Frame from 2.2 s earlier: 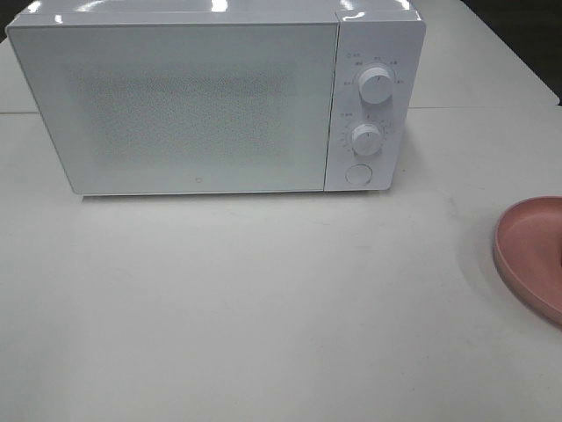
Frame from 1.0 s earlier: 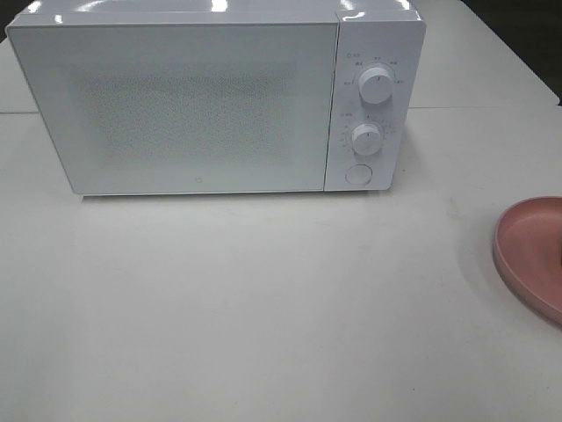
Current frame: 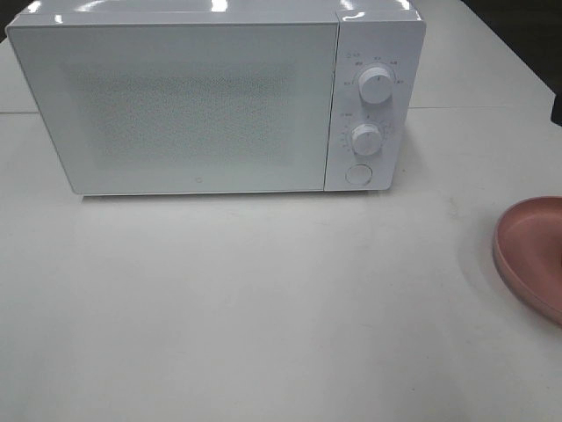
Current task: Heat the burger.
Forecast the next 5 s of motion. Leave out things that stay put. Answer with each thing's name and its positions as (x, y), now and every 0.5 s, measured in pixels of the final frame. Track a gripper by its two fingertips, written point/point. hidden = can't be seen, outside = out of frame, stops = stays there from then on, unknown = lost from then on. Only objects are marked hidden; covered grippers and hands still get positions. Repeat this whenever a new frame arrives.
black robot gripper: outside outside outside (532, 178)/(560, 180) (489, 177)/(540, 178) (446, 176)/(517, 175) (401, 171)/(483, 170) (368, 161)/(445, 163) (367, 151)/(427, 166) (382, 155)/(403, 171) (384, 180)/(387, 186)

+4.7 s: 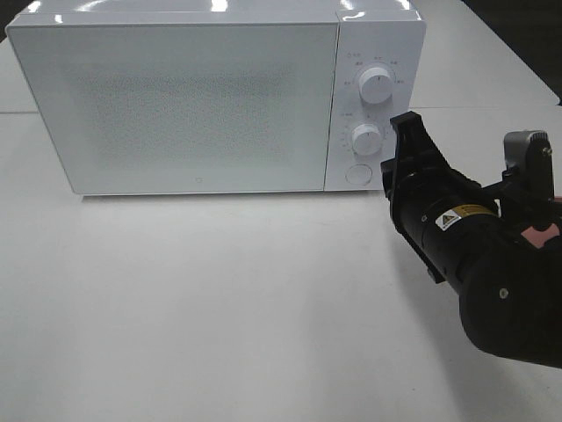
white microwave door: (186, 108) (186, 108) (186, 108) (186, 108) (186, 108) (186, 108) (186, 108) (186, 108) (177, 135) (126, 176) (72, 202)
black robot gripper: (389, 164)/(393, 171) (381, 191)/(383, 197) (373, 196)/(375, 201) (368, 185)/(370, 191) (367, 172)/(369, 177) (364, 174)/(365, 179) (356, 172)/(358, 178) stops

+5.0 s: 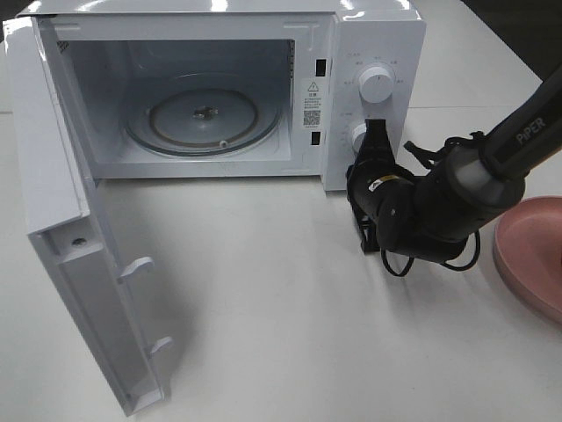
black robot gripper: (353, 170)/(355, 175) (358, 166)/(360, 171) (365, 195)/(369, 199) (372, 223)/(378, 227) (424, 250)/(455, 253) (471, 255)/(542, 250) (485, 267)/(560, 258) (474, 269)/(556, 257) (469, 279)/(552, 265) (478, 284)/(537, 273) (493, 281)/(519, 274)

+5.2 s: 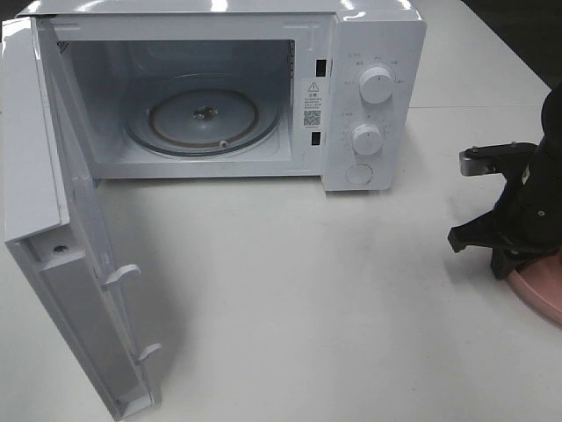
pink plate: (560, 262) (560, 260) (560, 257) (560, 254) (560, 252) (560, 253) (544, 260) (500, 250) (447, 229) (391, 213) (347, 202)
burger: hidden hidden hidden hidden hidden hidden hidden hidden (463, 190) (400, 174) (346, 163)
black robot gripper: (500, 278)/(512, 273) (511, 279)/(523, 273) (521, 280)/(531, 274) (520, 283)/(529, 276) (519, 286)/(528, 279) (513, 296)/(522, 287) (490, 315)/(496, 304) (460, 309)/(465, 297) (431, 285)/(434, 274) (397, 266)/(400, 254) (370, 254)/(372, 242)

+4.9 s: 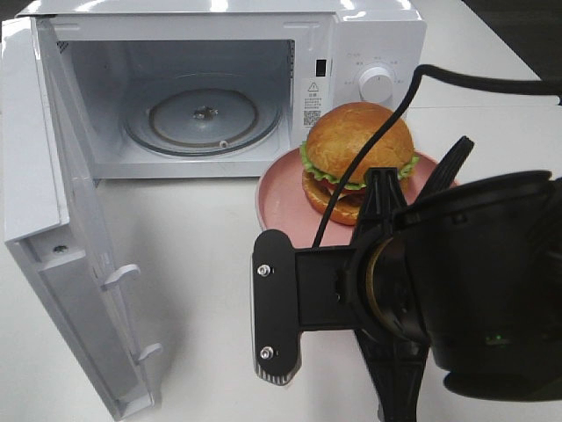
pink plate: (358, 202) (304, 203) (262, 200) (249, 193) (249, 187) (248, 190) (238, 194) (218, 179) (204, 166) (190, 153) (185, 137)
burger: (358, 164) (296, 162) (247, 155) (233, 148) (234, 143) (232, 148) (222, 155) (206, 143) (193, 131) (181, 119) (177, 103)
black robot gripper: (378, 253)/(379, 242) (340, 255)/(342, 244) (312, 246)/(314, 235) (306, 235)/(308, 225) (310, 227)/(313, 217) (312, 228)/(315, 218) (298, 229)/(301, 219) (271, 211)/(274, 202) (250, 197)/(253, 187) (228, 182)/(231, 173) (218, 165)/(220, 157)

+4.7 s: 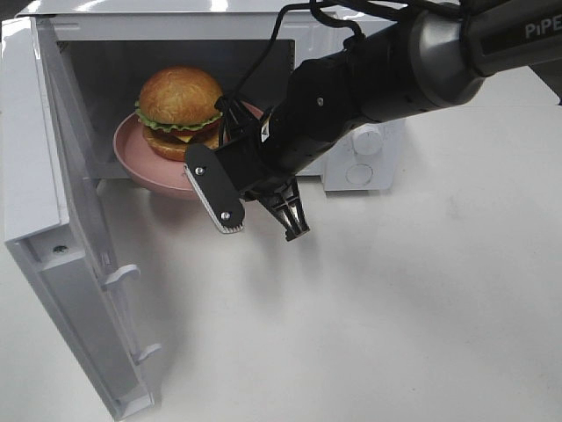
pink plate: (190, 147) (183, 133) (184, 119) stops
burger: (182, 113) (175, 97) (177, 82) (178, 82) (179, 82) stops
black robot gripper: (226, 175)/(228, 166) (214, 161)/(216, 152) (207, 148)/(209, 139) (205, 147)/(206, 138) (202, 146)/(203, 137) (201, 149)/(201, 134) (207, 159)/(205, 125) (218, 167)/(215, 104) (233, 180)/(236, 83) (265, 204)/(279, 85) (301, 228)/(326, 97)

